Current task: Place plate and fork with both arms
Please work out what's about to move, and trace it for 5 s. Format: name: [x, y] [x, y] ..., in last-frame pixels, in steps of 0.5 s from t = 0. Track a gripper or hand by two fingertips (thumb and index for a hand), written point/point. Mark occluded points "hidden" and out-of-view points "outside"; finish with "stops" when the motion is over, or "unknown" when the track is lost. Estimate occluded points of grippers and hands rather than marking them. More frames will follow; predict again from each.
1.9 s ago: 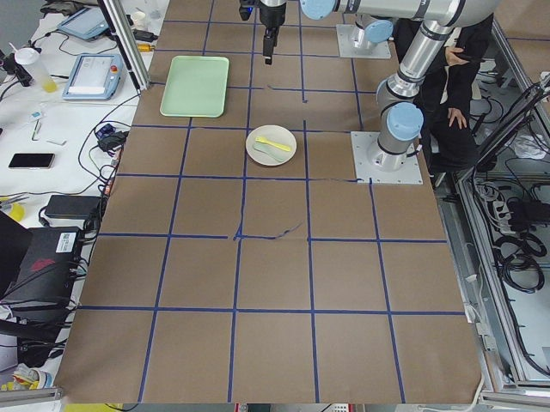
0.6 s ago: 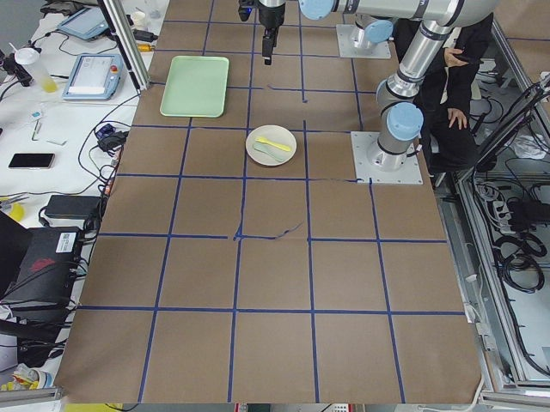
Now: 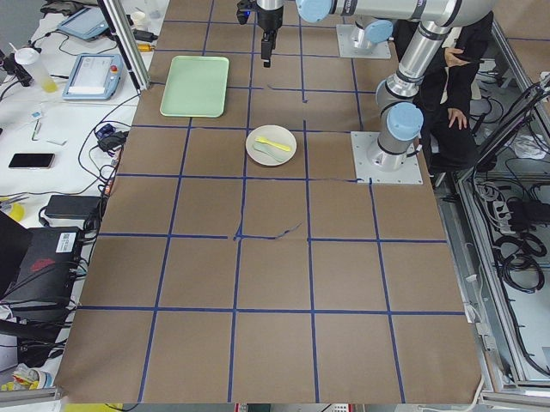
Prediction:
white round plate: [271, 145] [271, 145] [271, 145] [271, 145] [271, 145] [271, 145] [267, 143] [263, 140] [253, 132] [228, 110] [203, 89]
yellow plastic fork: [272, 143] [272, 143] [272, 143] [272, 143] [272, 143] [272, 143] [269, 142] [265, 139] [261, 137] hidden hidden
robot's left gripper: [267, 68]/[272, 51] [267, 69]/[271, 52] [267, 72]/[271, 55] [267, 107]/[271, 89] [261, 152]/[265, 133] [268, 173]/[271, 158] [271, 171]/[272, 166] [270, 167]/[270, 165] [254, 152]/[254, 151] [234, 128]/[234, 127] [207, 106]/[207, 105]

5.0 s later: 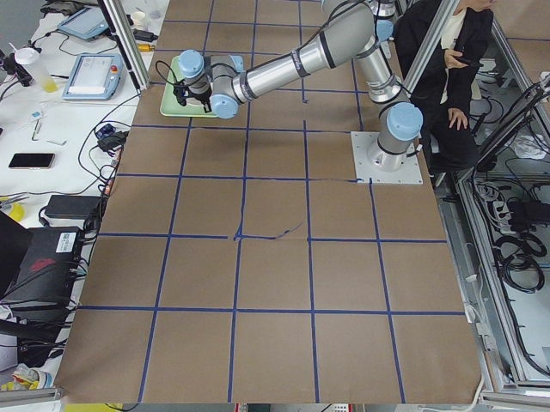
white round plate: [204, 89] [200, 86] [196, 84] stops
hand on the left: [462, 54]/[468, 66] [469, 64]/[472, 77] [476, 75]/[476, 88] [484, 83]/[482, 98] [493, 84]/[492, 100] [498, 79]/[501, 96] [502, 79]/[508, 96] [505, 95]/[502, 111] [502, 95]/[497, 112] [497, 91]/[492, 109] [503, 85]/[499, 102]
robot's left gripper: [208, 107]/[208, 106] [196, 98]/[196, 97] [199, 96]/[199, 95] [203, 101]/[200, 91] [213, 99]/[210, 82] [239, 76]/[237, 59] [252, 67]/[251, 50] stops
robot's right gripper: outside outside outside outside outside outside outside [227, 31]/[227, 19] [206, 66]/[208, 54] [202, 80]/[204, 69] [203, 85]/[204, 76]

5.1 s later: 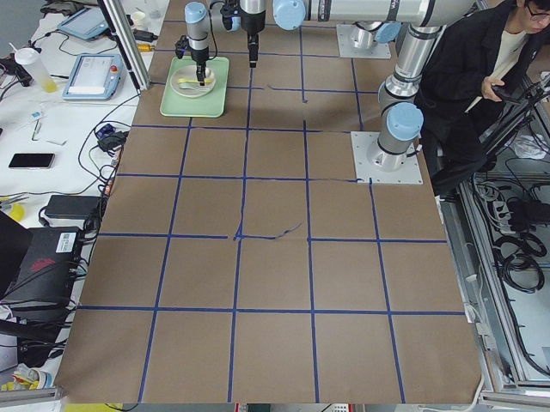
yellow plastic fork: [194, 81] [193, 80] [192, 78] [190, 67] [195, 61] [199, 61] [201, 63] stops
hand on the left: [504, 83]/[501, 100] [501, 83]/[496, 101] [497, 83]/[492, 101] [499, 89]/[494, 107] [503, 91]/[499, 109] [506, 85]/[505, 102] [507, 75]/[512, 89] [506, 65]/[516, 77] [486, 58]/[497, 68] [484, 69]/[491, 81] [482, 80]/[486, 94]
hand on the right: outside outside outside outside outside outside outside outside [511, 70]/[518, 72] [475, 103]/[477, 107] [440, 135]/[437, 142]
robot's right gripper: [203, 86]/[204, 77] [205, 86]/[206, 81] [205, 83]/[206, 80] [201, 69]/[201, 65] [206, 62]/[206, 59] [212, 65]/[213, 62] [213, 55]/[214, 46] [233, 14]/[234, 2] outside outside outside

